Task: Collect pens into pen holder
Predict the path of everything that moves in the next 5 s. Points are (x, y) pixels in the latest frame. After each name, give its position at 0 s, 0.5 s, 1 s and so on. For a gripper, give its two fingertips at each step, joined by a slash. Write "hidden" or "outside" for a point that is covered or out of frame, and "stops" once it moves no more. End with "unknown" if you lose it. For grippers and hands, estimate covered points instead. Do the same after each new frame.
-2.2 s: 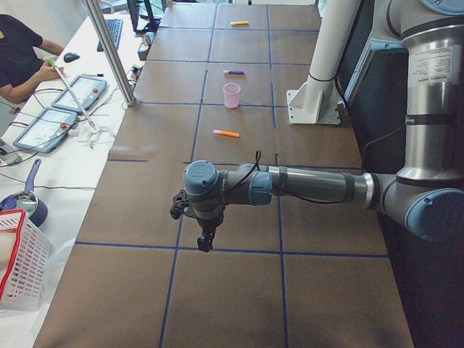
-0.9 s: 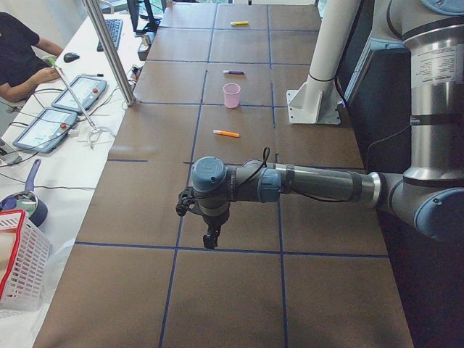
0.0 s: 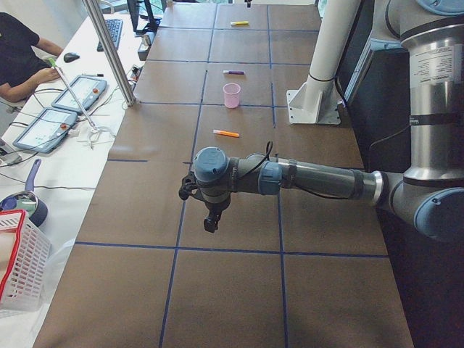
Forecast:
green pen: hidden (225, 187) (225, 187) (225, 187) (225, 187) (223, 182) (221, 175) (216, 136) (217, 110) (220, 91) (223, 81)
robot's left gripper: (216, 226)/(226, 203) (216, 209)/(224, 188) (219, 198)/(224, 179) (219, 194)/(224, 178) (220, 195)/(225, 179) (222, 190)/(223, 186) (220, 181)/(221, 178) (213, 140)/(215, 137) (215, 104)/(216, 102) (218, 90)/(220, 88) (220, 79)/(222, 77)

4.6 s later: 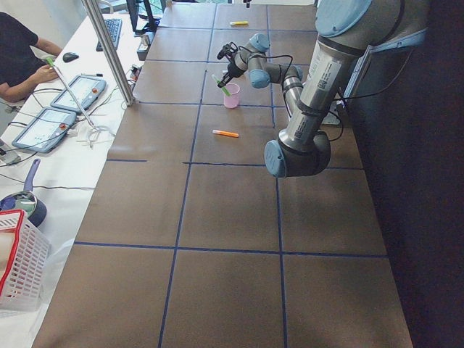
green pen: (221, 86) (224, 80) (226, 76) (229, 81) (230, 91) (231, 95) stops
robot's left gripper: (219, 87)/(221, 85) (221, 77)/(222, 75) (224, 79)/(225, 77) (227, 82)/(228, 78) (226, 79)/(230, 71) (221, 83)/(227, 73) (220, 88)/(227, 77) (221, 89)/(227, 77) (219, 95)/(225, 83) (219, 102)/(226, 91) (219, 103)/(227, 92)
robot's right gripper: (247, 8)/(244, 3) (247, 8)/(244, 3) (247, 8)/(244, 4) (247, 8)/(244, 4) (247, 9)/(244, 4) (243, 13)/(241, 7) (235, 17)/(234, 11) (235, 22)/(234, 15) (235, 24)/(234, 18) (237, 25)/(235, 19) (238, 25)/(237, 21)

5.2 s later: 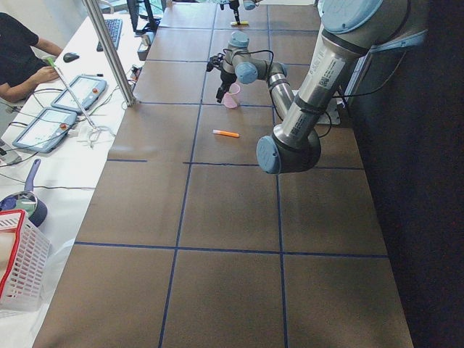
yellow pen: (239, 23) (237, 22) (234, 20) (230, 22) (230, 35) (229, 48) (228, 54) hidden hidden hidden hidden
robot's left gripper: (219, 103)/(227, 92) (219, 102)/(227, 91) (221, 107)/(228, 96) (224, 114)/(231, 103) (230, 123)/(236, 111) (233, 123)/(239, 111) (233, 121)/(239, 110) (233, 120)/(239, 109) (232, 121)/(239, 109) (227, 126)/(234, 115) (222, 131)/(229, 120)
robot's right gripper: (238, 25)/(237, 22) (236, 25)/(236, 24) (231, 22)/(231, 21) (226, 22)/(226, 21) (224, 34)/(224, 34) (226, 48)/(225, 47) (225, 60)/(225, 59) (223, 70)/(223, 69) (226, 78)/(226, 77) (230, 75)/(230, 71) (232, 62)/(231, 58)

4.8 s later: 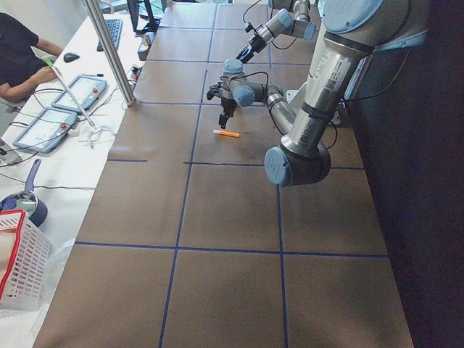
orange pen: (226, 133) (226, 133) (226, 133) (226, 132) (224, 127) (223, 122) (221, 104) (219, 84) (222, 81) (226, 82) (228, 87)
robot's left gripper: (223, 129)/(231, 118) (222, 133)/(228, 122) (223, 136)/(228, 125) (224, 138)/(227, 129) (224, 135)/(226, 132) (222, 126)/(223, 124) (216, 102)/(217, 100) (215, 85)/(216, 82) (221, 77)/(221, 74) (223, 83)/(224, 80) (224, 84)/(225, 81)
robot's right gripper: (233, 66)/(232, 62) (227, 51)/(227, 48) (229, 40)/(230, 36) (232, 40)/(232, 35) (232, 41)/(232, 35) (233, 45)/(233, 39) (237, 54)/(236, 47) (236, 59)/(235, 51) (235, 62)/(234, 54) (235, 64)/(234, 55) (235, 68)/(234, 59)

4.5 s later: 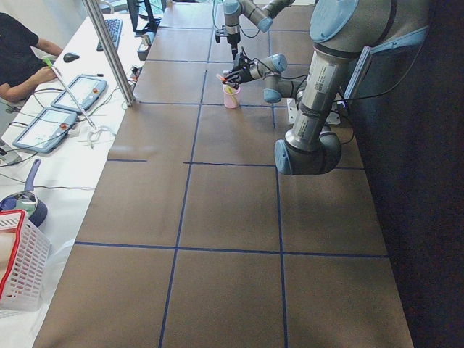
orange pen: (225, 82) (228, 87) (230, 92) (231, 96) (231, 96) (231, 96) (231, 96) (231, 96) (231, 96) hidden hidden
purple pen: (233, 72) (233, 72) (233, 72) (233, 72) (233, 72) (232, 71) (231, 70) (229, 67) (228, 65) hidden hidden
robot's left gripper: (223, 83)/(224, 80) (224, 85)/(225, 81) (227, 82)/(229, 72) (225, 79)/(229, 67) (219, 98)/(223, 87) (218, 99)/(223, 88) (218, 99)/(222, 88) (216, 104)/(221, 92) (211, 122)/(215, 109) (212, 130)/(215, 117) (214, 131)/(218, 118)
robot's right gripper: (235, 64)/(234, 55) (235, 67)/(234, 59) (234, 70)/(234, 61) (232, 74)/(232, 65) (230, 76)/(231, 68) (230, 76)/(230, 72) (230, 74)/(230, 73) (226, 71)/(227, 70) (225, 65)/(226, 64) (224, 68)/(225, 67) (223, 70)/(224, 69)

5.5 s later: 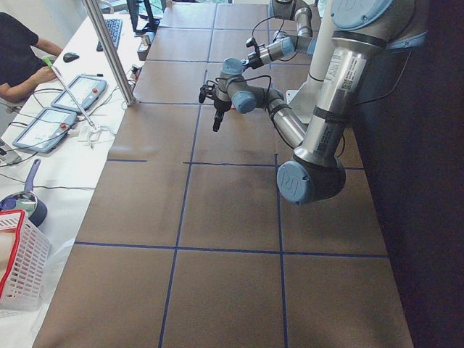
robot's left gripper: (215, 131)/(219, 118) (217, 131)/(221, 117) (217, 132)/(221, 118) (212, 147)/(220, 134) (199, 170)/(210, 155) (191, 190)/(201, 171) (195, 213)/(203, 190) (206, 230)/(212, 206) (218, 241)/(222, 216) stops
robot's right gripper: (226, 73)/(226, 71) (226, 73)/(227, 71) (226, 72)/(228, 67) (227, 56)/(229, 51) (223, 44)/(225, 37) (224, 22)/(222, 14) (229, 4)/outside outside stops

